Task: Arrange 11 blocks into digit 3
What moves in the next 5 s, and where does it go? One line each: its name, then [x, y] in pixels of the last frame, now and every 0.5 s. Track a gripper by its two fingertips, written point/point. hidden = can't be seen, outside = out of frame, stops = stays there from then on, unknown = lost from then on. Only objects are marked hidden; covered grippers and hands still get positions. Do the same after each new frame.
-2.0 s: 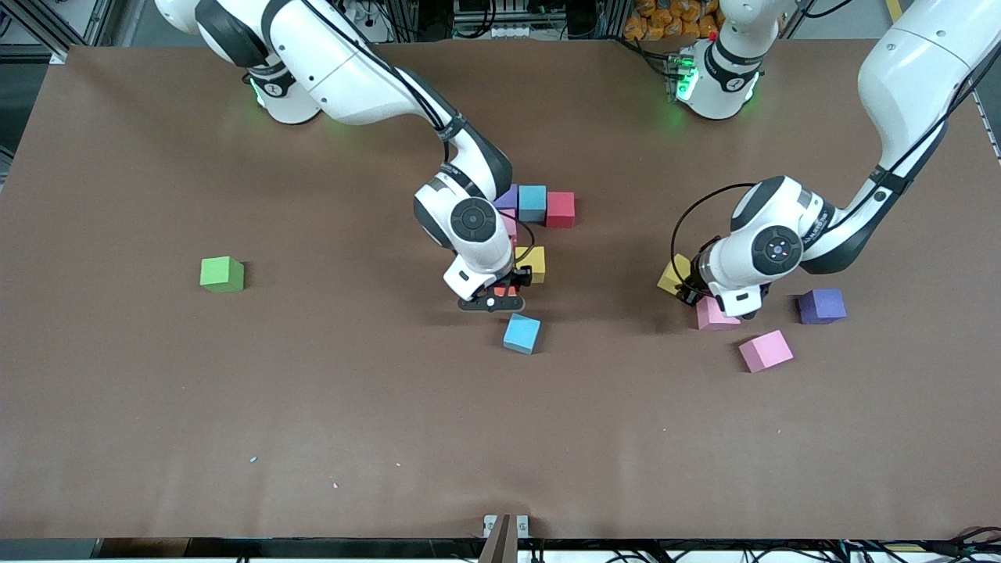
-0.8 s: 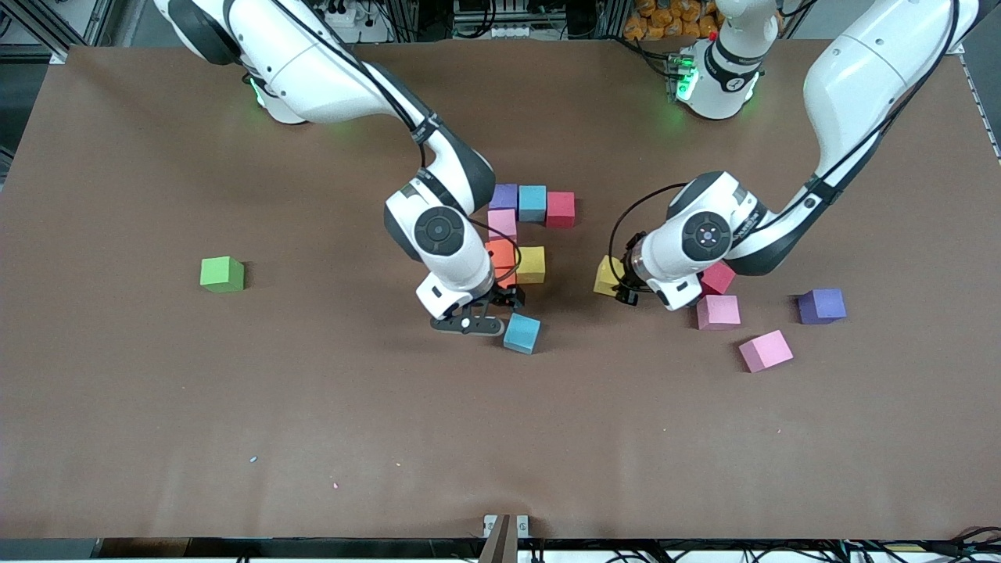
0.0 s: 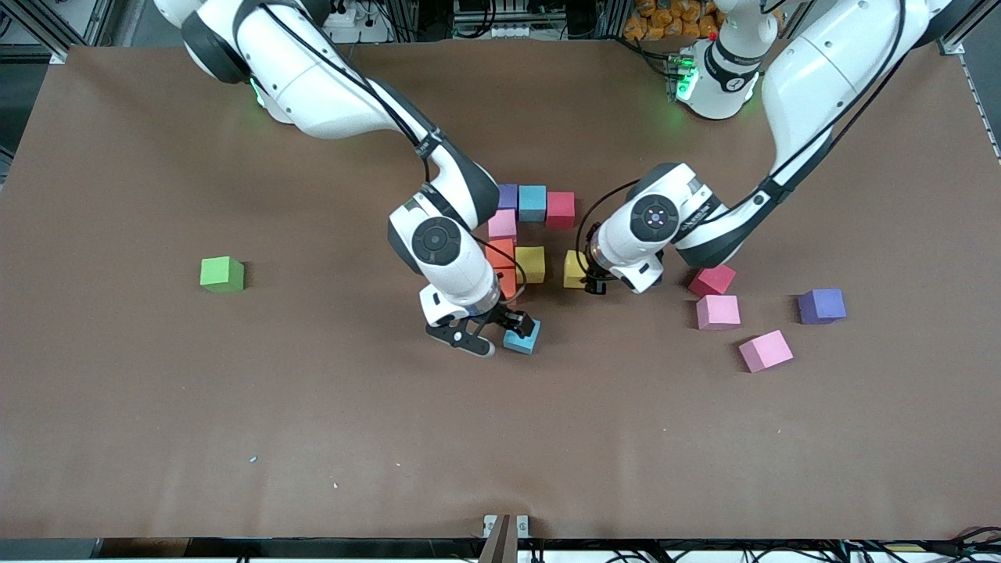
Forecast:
yellow block: [579, 269] [568, 267] [563, 267] stops
light blue block: [521, 333] [520, 334] [519, 335] [516, 335] [512, 335] [509, 331] [508, 323] [507, 320] [507, 318] [507, 312] [506, 309]
robot's left gripper: [585, 281]/[585, 258] [576, 279]/[574, 257] [570, 275]/[567, 253] [564, 278]/[562, 256] [563, 280]/[561, 255] [566, 288]/[564, 249] [571, 288]/[569, 249] [584, 286]/[585, 246] [606, 290]/[612, 249] [644, 308]/[659, 266] [679, 330]/[706, 293]
robot's right gripper: [484, 321]/[522, 335] [500, 322]/[537, 338] [499, 328]/[532, 343] [504, 333]/[527, 342] [498, 337]/[522, 341] [496, 337]/[521, 335] [494, 324]/[518, 322] [492, 321]/[516, 319] stops

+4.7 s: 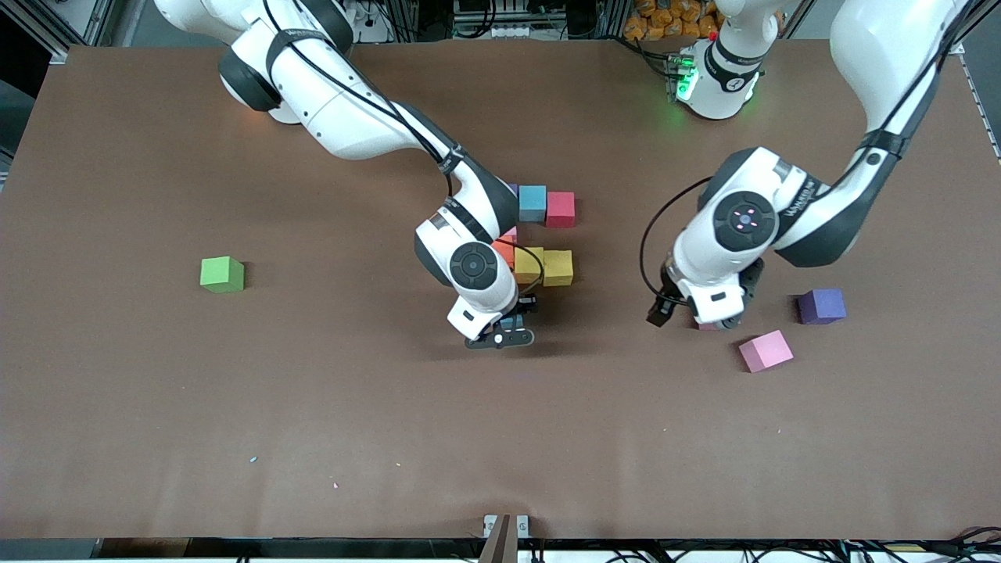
pink block: [718, 313] hidden hidden hidden [718, 313] [718, 313] [718, 313] [718, 313] [718, 314] [706, 321] [647, 324]
robot's left gripper: [657, 315]/[676, 274] [682, 331]/[715, 300] [679, 327]/[720, 308] [689, 326]/[733, 315] [691, 328]/[734, 317] [699, 323]/[741, 311] [697, 316]/[739, 305] [699, 315]/[741, 308] [703, 316]/[743, 310] [706, 329]/[732, 323] [637, 332]/[657, 316]
robot's right gripper: [495, 315]/[519, 313] [491, 314]/[520, 311] [484, 314]/[524, 309] [472, 309]/[515, 304] [382, 307]/[429, 301] [238, 311]/[288, 301] [116, 266]/[174, 257] [64, 221]/[129, 218] [58, 212]/[123, 211] [59, 196]/[124, 195] [72, 198]/[137, 196]

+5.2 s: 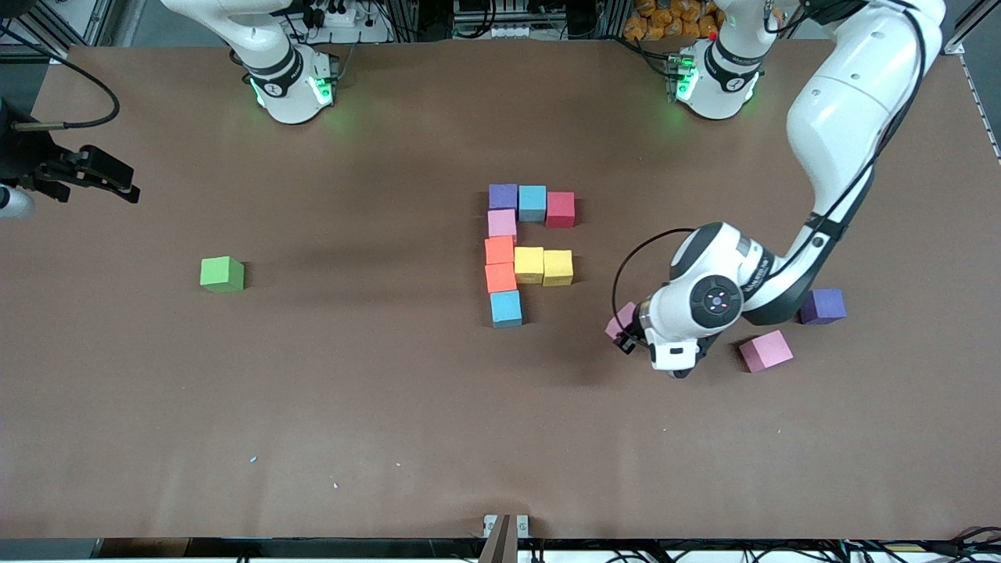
pink block: [626, 324] [588, 325] [566, 320] [553, 317] [542, 314] [538, 312] [533, 311] stops
robot's left gripper: [623, 337]/[640, 317] [587, 342]/[594, 317] [568, 335]/[571, 309] [554, 330]/[554, 304] [546, 328]/[545, 303] [542, 327]/[540, 301] [534, 324]/[533, 298] [532, 324]/[531, 298] [532, 326]/[531, 296] [530, 331]/[529, 291] [528, 337]/[526, 295]

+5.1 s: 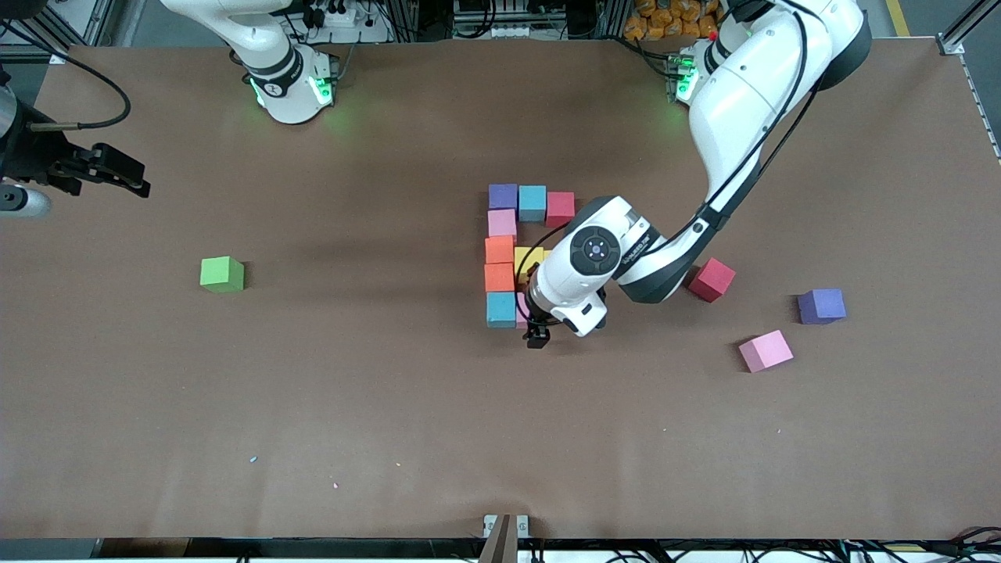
red block: [712, 280] [712, 280] [712, 280] [712, 280] [712, 280] [712, 280] [712, 280] [712, 280] [698, 292] [653, 303] [601, 307]
robot's left gripper: [528, 337]/[526, 295] [538, 344]/[537, 300] [588, 347]/[592, 300] [663, 323]/[684, 282] [696, 303]/[725, 268] [719, 301]/[743, 269] [717, 296]/[739, 264] [706, 293]/[727, 262] [706, 301]/[719, 280] [650, 318]/[657, 292] [595, 320]/[596, 294]

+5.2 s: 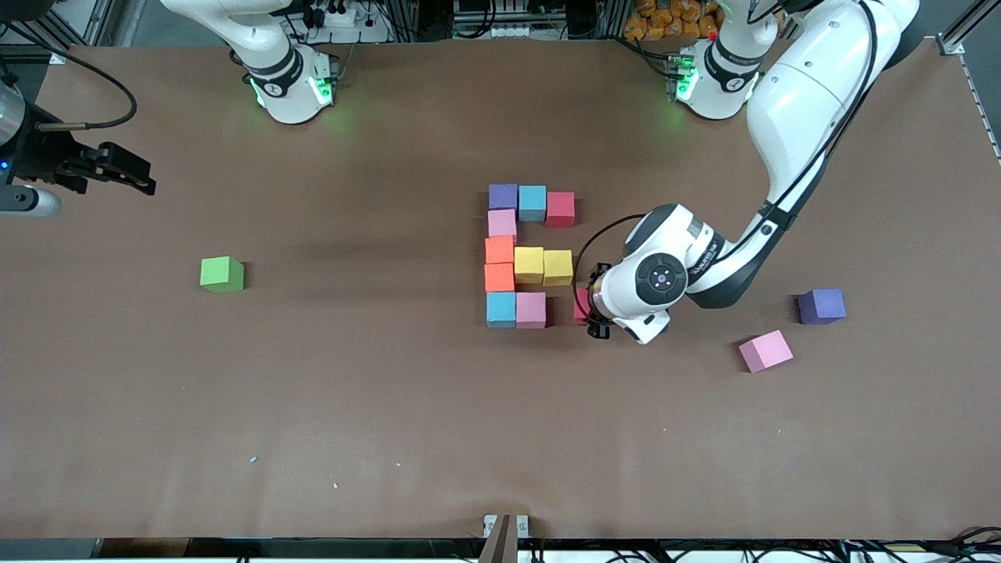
red block: [590, 306] [573, 306] [561, 309] stops
robot's left gripper: [588, 320]/[588, 294] [571, 320]/[570, 294] [560, 321]/[559, 295] [559, 327]/[558, 302] [558, 326]/[557, 301] [557, 326]/[557, 301] [557, 327]/[557, 301] [558, 333]/[558, 295] [557, 336]/[557, 295] [559, 340]/[559, 297] [575, 338]/[582, 293]

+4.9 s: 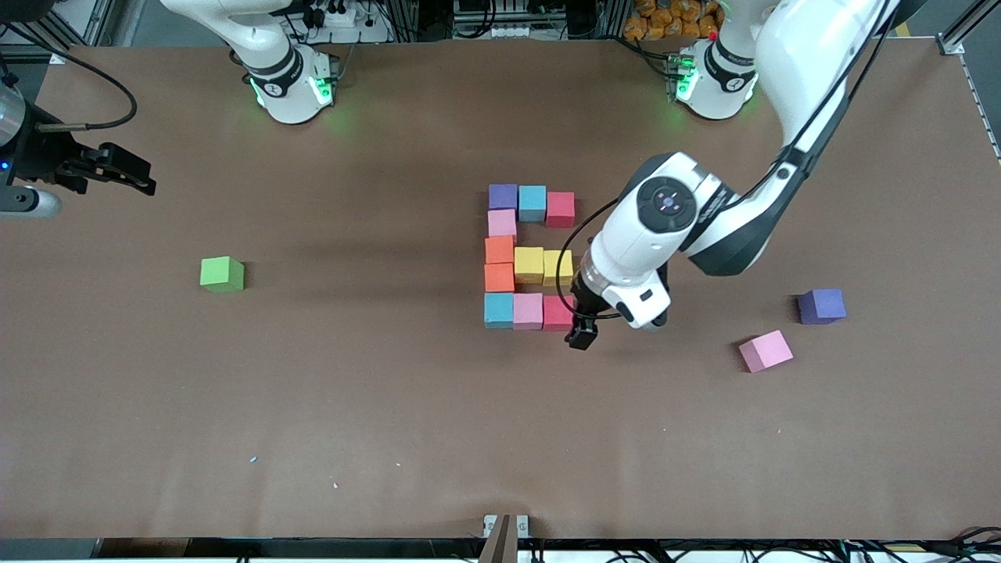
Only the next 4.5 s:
robot's left gripper: [571, 340]/[575, 294] [580, 324]/[598, 282] [623, 321]/[653, 282] [660, 318]/[695, 281] [687, 304]/[731, 274] [762, 269]/[816, 248] [819, 223]/[880, 210] [851, 196]/[917, 187] [858, 182]/[923, 173] [855, 181]/[920, 173]

